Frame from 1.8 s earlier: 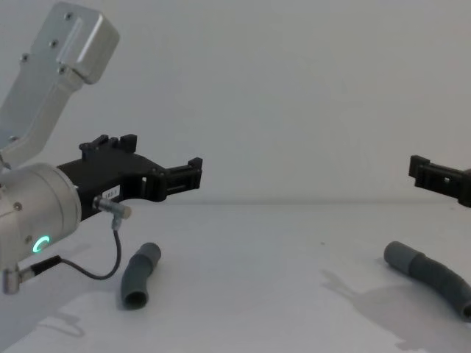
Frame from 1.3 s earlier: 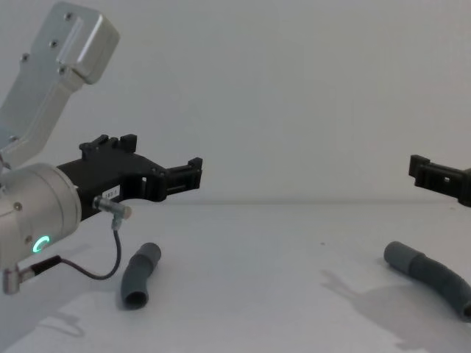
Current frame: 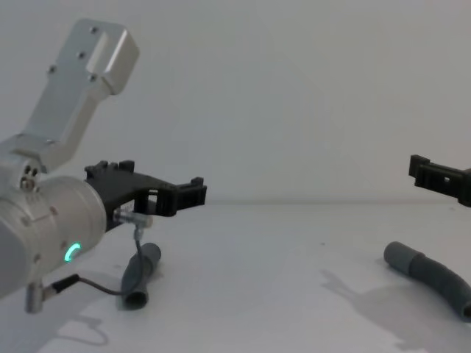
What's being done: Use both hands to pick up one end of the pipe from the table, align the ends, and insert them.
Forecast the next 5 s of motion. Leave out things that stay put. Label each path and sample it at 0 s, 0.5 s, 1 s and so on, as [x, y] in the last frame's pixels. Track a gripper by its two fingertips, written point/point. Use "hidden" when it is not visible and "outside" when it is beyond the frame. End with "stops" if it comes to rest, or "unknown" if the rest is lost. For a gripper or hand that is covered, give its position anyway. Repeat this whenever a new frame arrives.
left gripper: [128, 171]/[200, 191] [119, 207]/[201, 220] [107, 238]/[190, 249] [94, 257]/[178, 265] [107, 259]/[189, 262] [116, 260]/[194, 260] [122, 245]/[200, 244] [126, 225]/[203, 226] [119, 232]/[195, 234] [110, 244]/[186, 246] [110, 253]/[182, 255]

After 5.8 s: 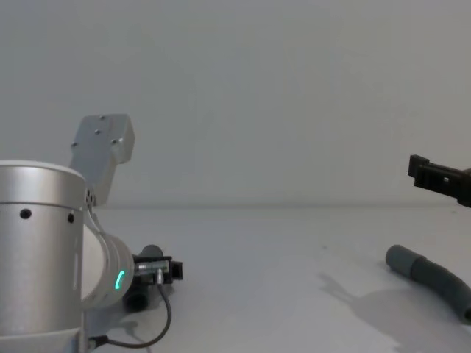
gray hose with white connector: [143, 277] [144, 277] [145, 277] [144, 277] [144, 277] [149, 270] [154, 246] [154, 211] [167, 186] [178, 175] [184, 178]
left gripper: [110, 268]/[177, 270] [117, 270]/[174, 271] [122, 270]/[171, 272] [131, 271]/[165, 272] [136, 270]/[164, 272] [143, 264]/[169, 265] [148, 241]/[172, 243] [150, 206]/[173, 210] [161, 182]/[179, 188] [175, 173]/[189, 180] [182, 174]/[193, 183]

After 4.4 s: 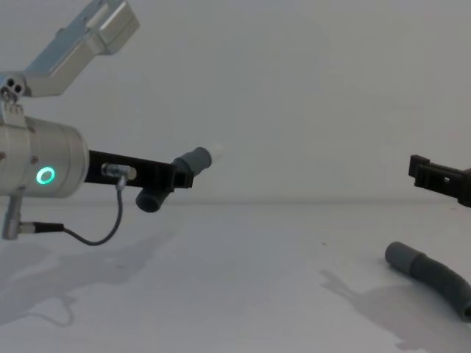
gray hose with white connector: [176, 175] [185, 176] [183, 184] [162, 200] [143, 221] [146, 228] [150, 231] stops
left gripper: [173, 173]/[188, 180] [183, 173]/[194, 182] [180, 178]/[189, 190] [156, 191]/[164, 208] [133, 213]/[138, 232] [137, 219]/[140, 240] [141, 222]/[144, 244] stops
right gripper: [414, 169]/[470, 147] [414, 169]/[470, 147] [414, 169]/[470, 147] [414, 169]/[470, 147] [414, 169]/[470, 147] [414, 169]/[470, 147] [413, 159]/[470, 141] [419, 156]/[470, 145] [427, 165]/[470, 161] [425, 194]/[470, 191] [413, 226]/[470, 221]

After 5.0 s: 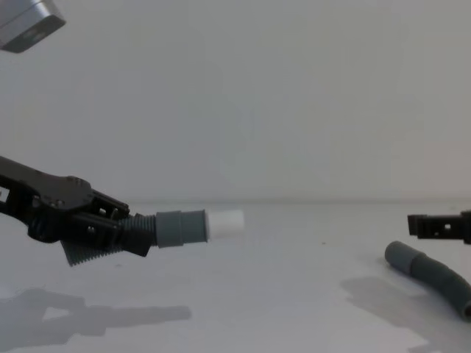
gray hose with open socket: [433, 275] [433, 275] [433, 275] [433, 275] [433, 275] [433, 275] [421, 248] [410, 221] [398, 197] [387, 181] [383, 176]
right gripper: [413, 226]/[470, 221] [409, 243]/[470, 236] [411, 254]/[470, 247] [411, 269]/[470, 259] [415, 274]/[470, 263] [428, 280]/[450, 271] [417, 253]/[435, 243] [407, 225]/[420, 214] [397, 200]/[406, 188] [390, 186]/[396, 171] [389, 184]/[392, 164]

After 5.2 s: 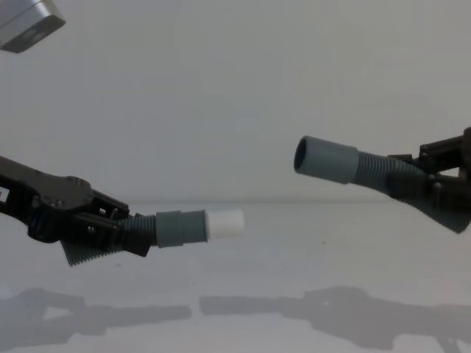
gray hose with open socket: [383, 176] [367, 201] [351, 204] [364, 207] [366, 218] [354, 217] [345, 222] [339, 226] [332, 227] [322, 222] [323, 228]
right gripper: [391, 186]/[392, 164] [380, 210]/[372, 183] [364, 213]/[356, 187] [376, 215]/[369, 190] [377, 224]/[369, 201] [365, 224]/[358, 201] [355, 227]/[350, 206] [348, 231]/[342, 211] [340, 232]/[335, 212] [330, 227]/[325, 207] [330, 234]/[325, 213]

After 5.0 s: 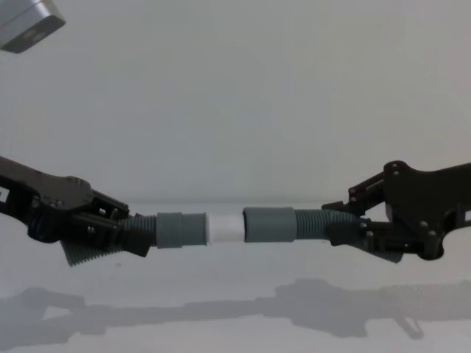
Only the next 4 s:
gray hose with open socket: [323, 228] [324, 233] [320, 234] [318, 229] [320, 225] [311, 223] [304, 222] [296, 217] [293, 213]
right gripper: [330, 234]/[325, 213] [332, 240]/[326, 219] [327, 242]/[321, 220] [325, 237]/[320, 215] [326, 231]/[322, 210] [318, 229]/[314, 207] [312, 228]/[307, 207] [304, 223]/[300, 201] [300, 218]/[296, 196]

